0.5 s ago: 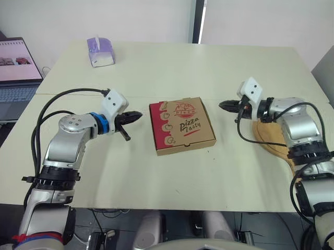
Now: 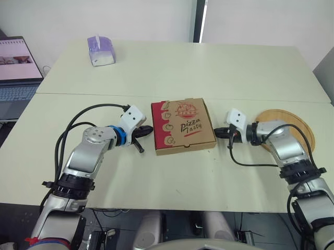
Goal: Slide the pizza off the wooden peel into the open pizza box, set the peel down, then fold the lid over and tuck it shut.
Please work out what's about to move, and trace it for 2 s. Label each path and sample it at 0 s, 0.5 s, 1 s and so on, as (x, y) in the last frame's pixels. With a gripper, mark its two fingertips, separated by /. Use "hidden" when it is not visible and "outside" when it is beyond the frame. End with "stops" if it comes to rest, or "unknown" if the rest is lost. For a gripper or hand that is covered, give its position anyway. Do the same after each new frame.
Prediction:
red and brown pizza box: (183, 127) (188, 132) (193, 131) stops
left gripper: (153, 128)/(152, 130) (160, 130)/(159, 131) (163, 130)/(162, 132) (159, 128)/(159, 129) (157, 127)/(157, 128)
right gripper: (212, 131)/(212, 133) (218, 143)/(218, 145) (221, 137)/(221, 139) stops

